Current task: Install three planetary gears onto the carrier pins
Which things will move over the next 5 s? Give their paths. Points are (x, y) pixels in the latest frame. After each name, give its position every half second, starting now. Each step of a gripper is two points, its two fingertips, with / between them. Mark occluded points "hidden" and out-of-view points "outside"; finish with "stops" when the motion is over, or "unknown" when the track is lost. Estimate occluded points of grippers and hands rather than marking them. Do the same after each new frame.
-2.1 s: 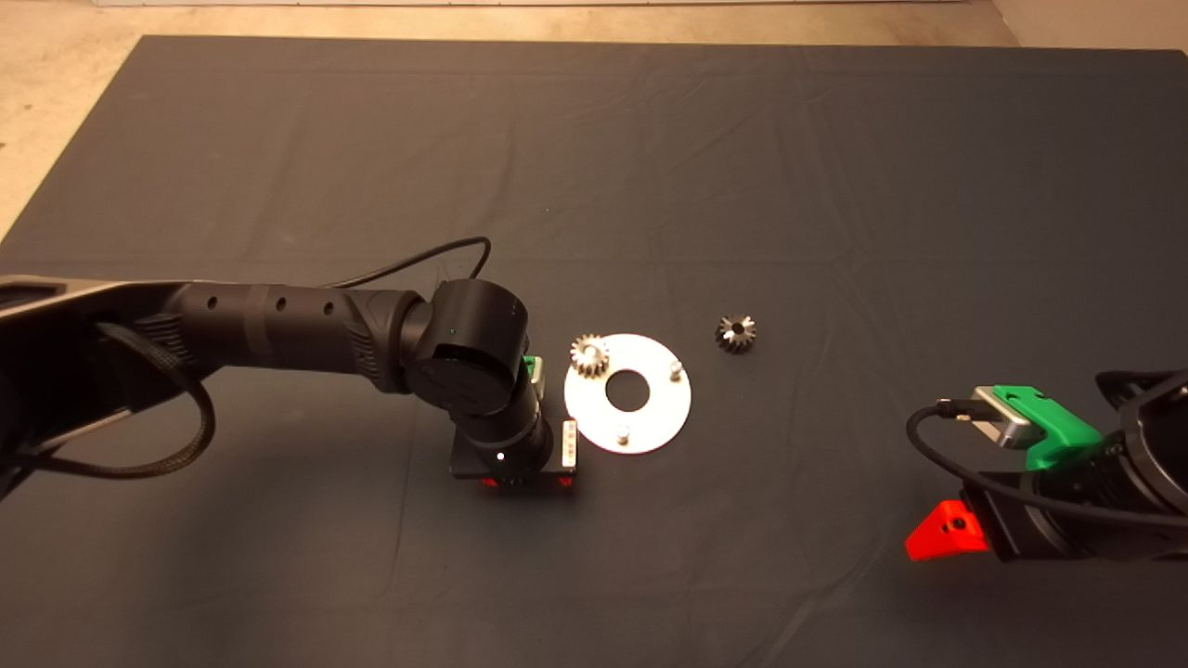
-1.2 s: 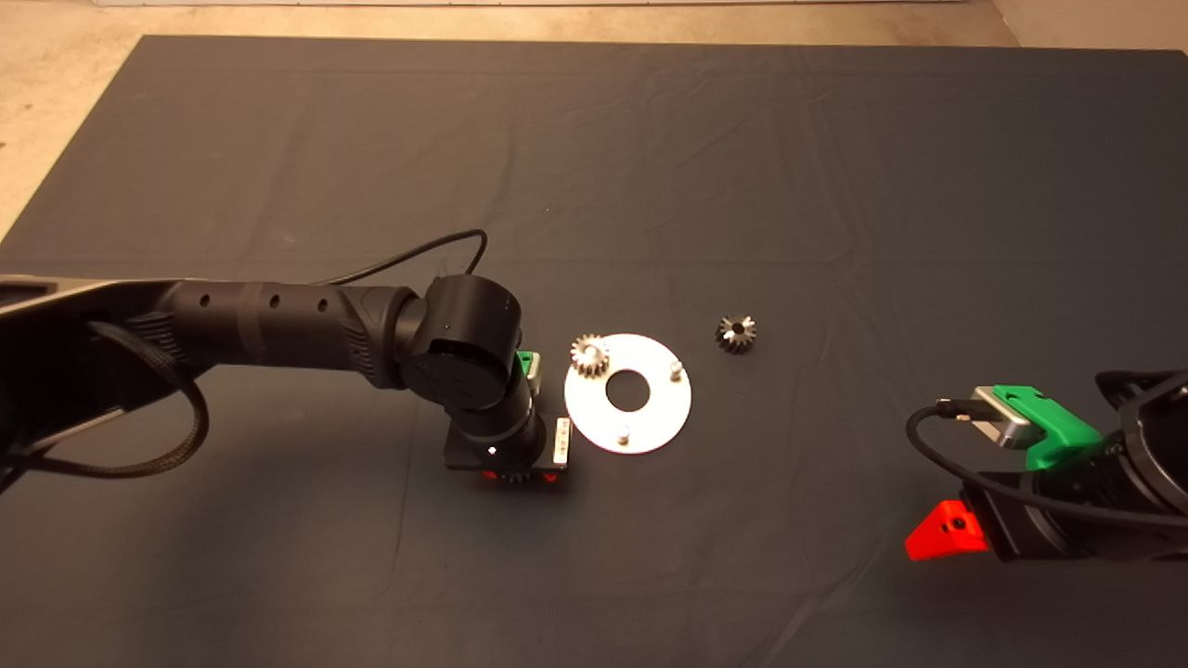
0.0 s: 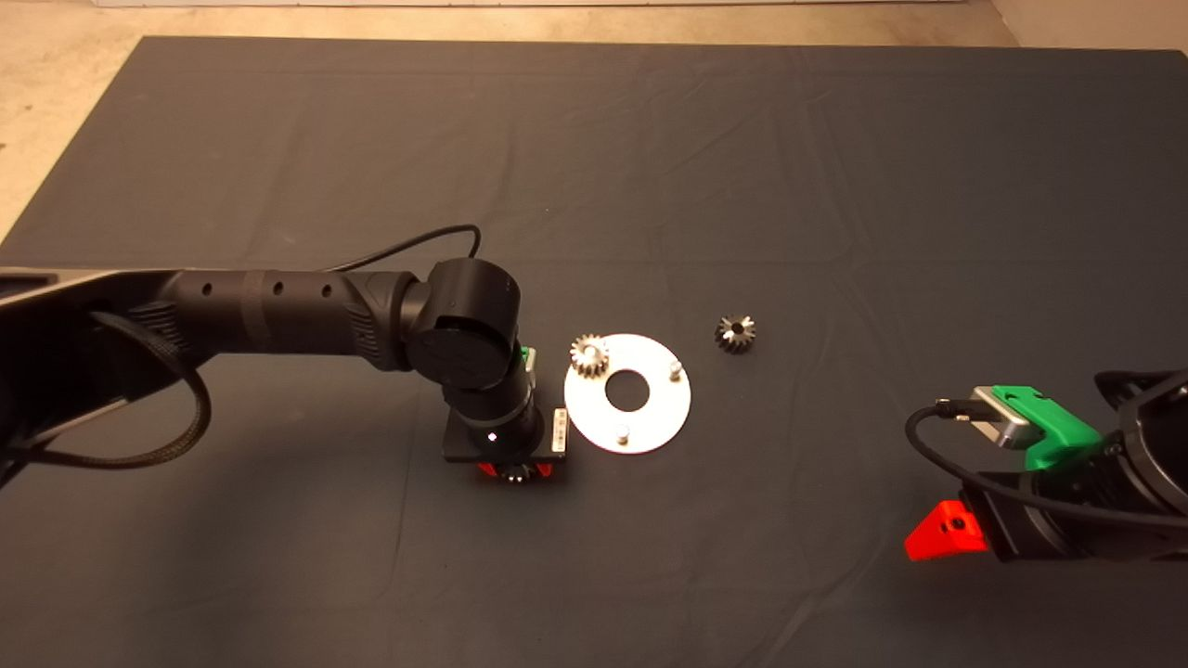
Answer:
silver bevel gear: (518, 468) (518, 468) (518, 468) (515, 465) (501, 417) (517, 439) (533, 461) (551, 470) (571, 455) (591, 440) (602, 423)
robot's left gripper: (503, 466)/(541, 465) (505, 466)/(539, 464) (506, 465)/(537, 464) (506, 465)/(534, 463) (495, 425)/(524, 425) (504, 458)/(535, 463) (525, 489)/(555, 501) (548, 467)/(577, 481) (579, 461)/(607, 474) (598, 445)/(626, 457) (592, 423)/(620, 430)

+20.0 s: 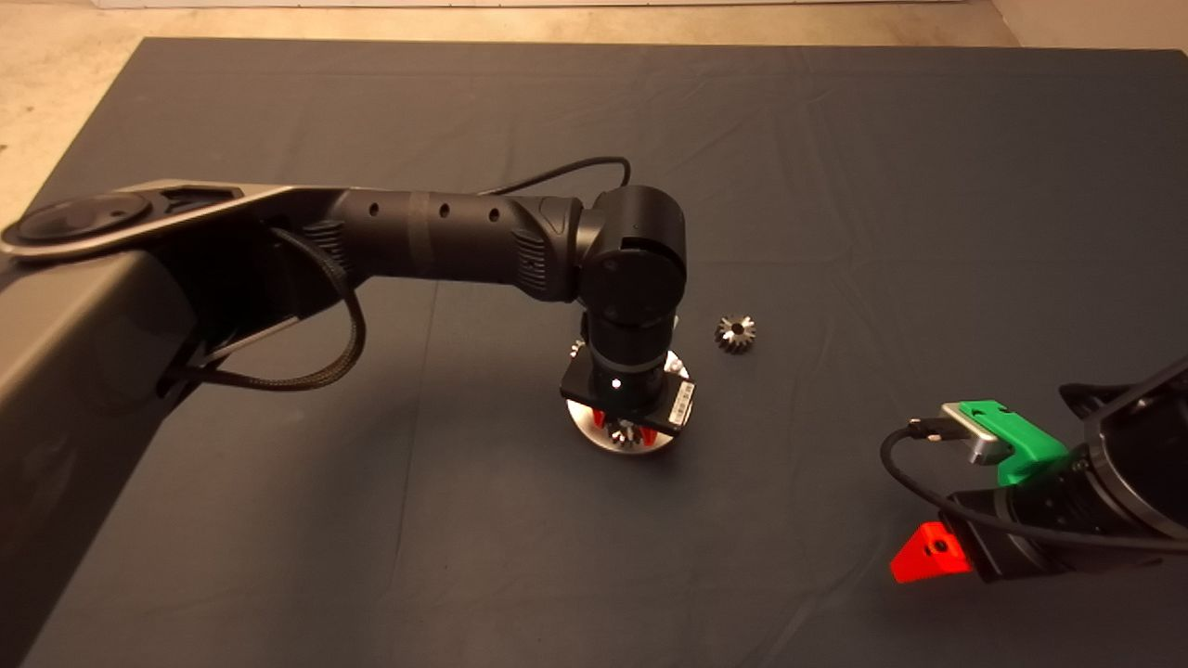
robot's left gripper: (615, 432)/(641, 441) (614, 434)/(641, 442) (615, 434)/(641, 442) (616, 435)/(642, 444) (617, 432)/(643, 441) (617, 442)/(643, 451) (617, 441)/(644, 450) (615, 440)/(646, 451) (611, 432)/(650, 446) (567, 355)/(619, 371) (356, 414)/(427, 419)
robot's right gripper: (907, 574)/(1017, 567) (907, 574)/(1017, 567) (907, 574)/(1017, 567) (907, 574)/(1017, 567) (907, 574)/(1017, 567) (907, 574)/(1017, 567) (906, 574)/(1016, 567) (907, 574)/(1016, 567) (907, 574)/(1017, 567) (907, 574)/(1017, 567) (891, 530)/(993, 520)

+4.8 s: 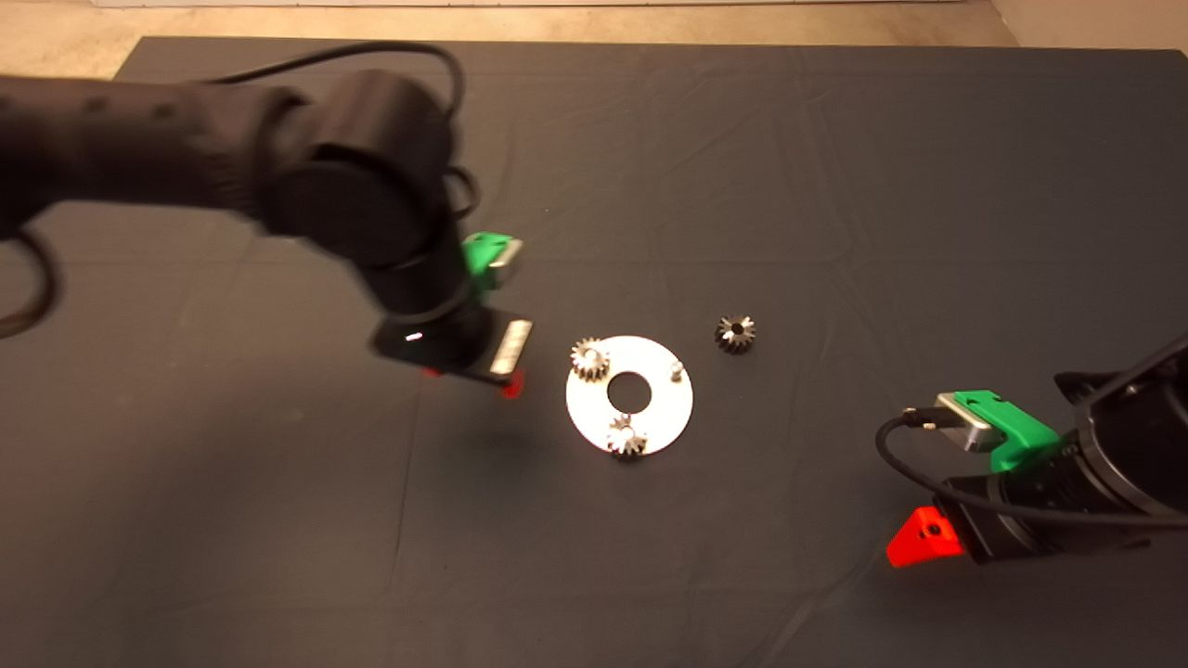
robot's left gripper: (466, 373)/(525, 386) (242, 521)/(334, 517) (208, 584)/(322, 575) (214, 609)/(331, 606) (212, 616)/(329, 613) stops
robot's right gripper: (904, 565)/(1013, 559) (859, 439)/(943, 423) (805, 384)/(875, 361) (758, 338)/(827, 317) (716, 326)/(781, 301) (713, 330)/(777, 304) (712, 349)/(774, 323) (710, 348)/(766, 324) (706, 348)/(755, 325) stops

